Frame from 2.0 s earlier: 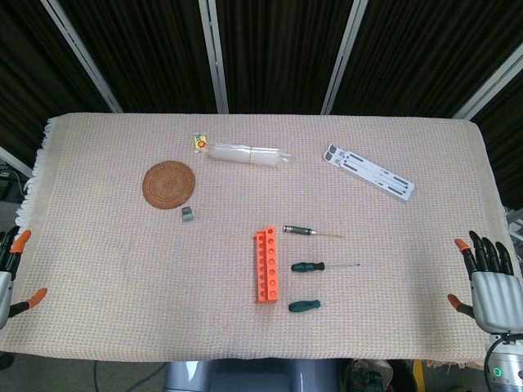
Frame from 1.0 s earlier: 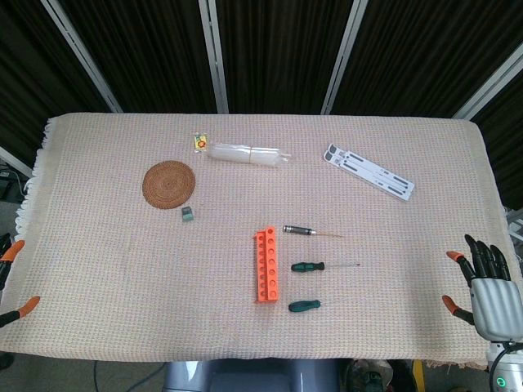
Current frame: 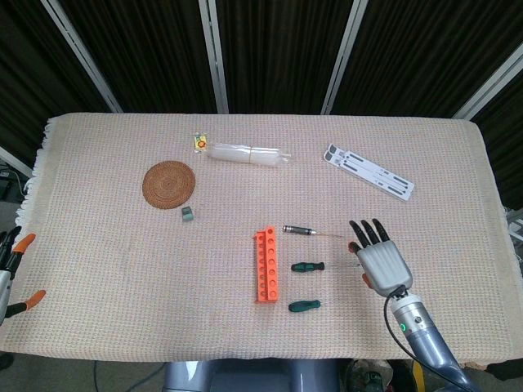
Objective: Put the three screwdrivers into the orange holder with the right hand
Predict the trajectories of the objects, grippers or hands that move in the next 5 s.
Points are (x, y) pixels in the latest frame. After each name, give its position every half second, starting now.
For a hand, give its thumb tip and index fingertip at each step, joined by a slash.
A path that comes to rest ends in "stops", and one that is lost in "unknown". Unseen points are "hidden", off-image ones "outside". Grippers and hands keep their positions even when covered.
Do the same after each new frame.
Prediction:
green and black screwdriver: (315, 266) (315, 266) (315, 266) (315, 265) (314, 265) (310, 260) (302, 255) (298, 245) (292, 250) (282, 257) (279, 259)
left robot hand: (44, 292)/(34, 235) (49, 285)/(41, 229) (48, 286)/(39, 229) (47, 286)/(38, 229) (47, 286)/(38, 229) (47, 286)/(38, 230) (49, 288)/(41, 232) (54, 290)/(49, 233) (57, 290)/(52, 234) stops
right robot hand: (364, 275)/(351, 250) (325, 268)/(317, 252) (309, 270)/(302, 255) (303, 270)/(298, 261) (302, 270)/(298, 261) (300, 269)/(294, 258) (296, 263)/(293, 250) (297, 252)/(296, 236) (292, 257)/(290, 241) (281, 264)/(279, 248) (277, 265)/(275, 251)

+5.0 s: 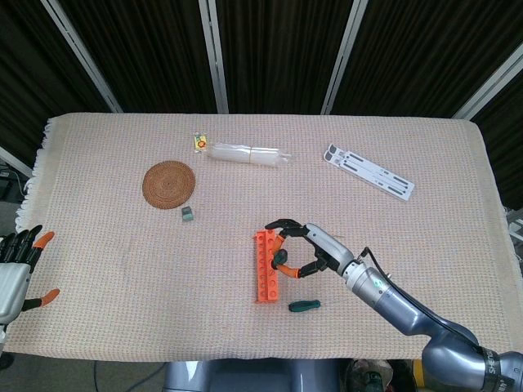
green and black screwdriver: (279, 259) (277, 260) (279, 256) (282, 256) (283, 257) (281, 262) (274, 266) (270, 267) (273, 264) (274, 268) (274, 269)
right robot hand: (277, 265)/(275, 251) (276, 266)/(272, 252) (278, 263)/(273, 249) (280, 262)/(276, 249) (280, 265)/(276, 251) (279, 269)/(275, 255) (271, 273)/(267, 260) (268, 275)/(264, 260) (270, 273)/(266, 260) (271, 277)/(268, 262) (273, 277)/(265, 252)

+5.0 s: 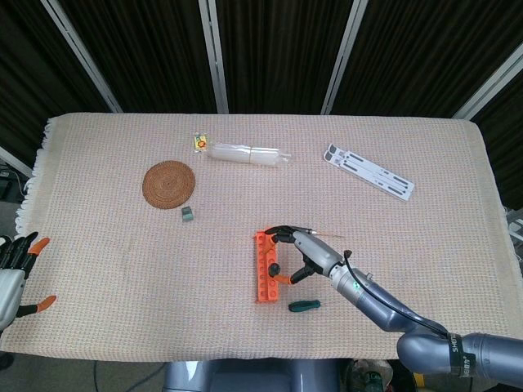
right robot hand: (273, 277)/(265, 252) (306, 238)/(298, 216) (321, 225)/(311, 202) (308, 226)/(297, 209) (301, 231)/(293, 216) (296, 235)/(289, 223) (294, 244)/(288, 231) (292, 247)/(288, 235) (293, 248)/(289, 238) (297, 248)/(291, 238) (300, 246)/(297, 235)

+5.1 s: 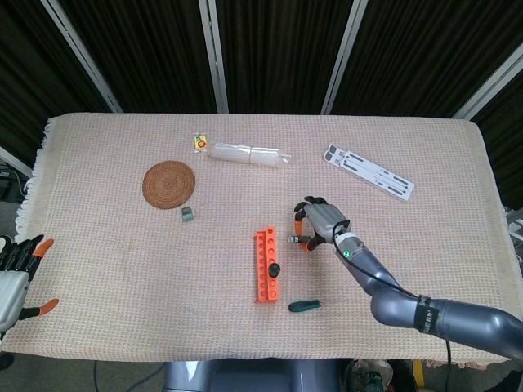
black and silver screwdriver: (308, 240) (308, 261) (305, 270) (294, 280) (282, 282) (276, 285) (274, 283) (274, 283) (274, 284) (273, 290) (269, 299)
left robot hand: (57, 300)/(52, 240) (64, 298)/(60, 238) (63, 296)/(59, 236) (66, 295)/(63, 234) (70, 295)/(68, 235) (70, 296)/(69, 236) (71, 296)/(70, 237) (72, 296)/(71, 236) (71, 297)/(70, 237) (69, 297)/(67, 237) (67, 296)/(64, 237)
right robot hand: (301, 246)/(298, 234) (306, 268)/(306, 252) (303, 278)/(303, 261) (292, 288)/(292, 272) (280, 289)/(280, 273) (275, 292)/(273, 276) (272, 291)/(271, 275) (272, 290)/(271, 274) (272, 291)/(271, 274) (273, 291)/(267, 273) (290, 279)/(279, 261)

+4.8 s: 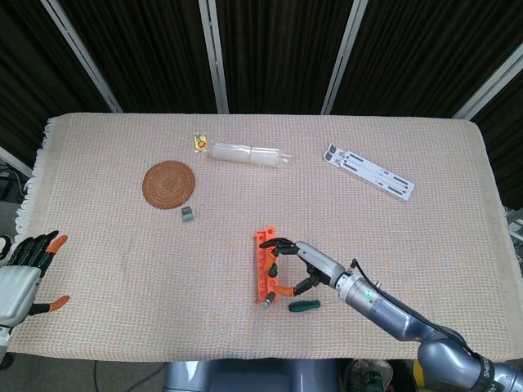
right robot hand: (275, 288)/(264, 270) (312, 265)/(302, 247) (338, 273)/(325, 254) (351, 291)/(335, 268) (343, 310)/(325, 287) (330, 318)/(314, 298) (321, 317)/(308, 297) (312, 319)/(299, 299) (307, 314)/(297, 298) (308, 313)/(300, 300) (311, 313)/(302, 302)

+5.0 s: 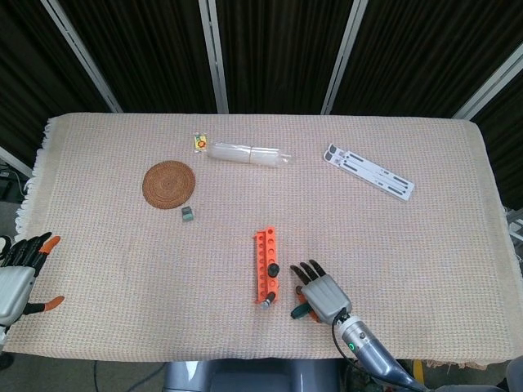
dark green screwdriver: (309, 306) (309, 281) (305, 249) (295, 229) (283, 219) (280, 215) (265, 216) (258, 218) (261, 217) stops
left robot hand: (63, 297)/(60, 238) (67, 297)/(65, 238) (73, 297)/(72, 237) stops
right robot hand: (311, 313)/(302, 302) (309, 288)/(305, 276) (304, 256)/(303, 242) (293, 237)/(295, 221) (280, 228)/(284, 212) (277, 224)/(283, 208) (262, 226)/(268, 210) (256, 227)/(261, 212) (259, 226)/(265, 211) stops

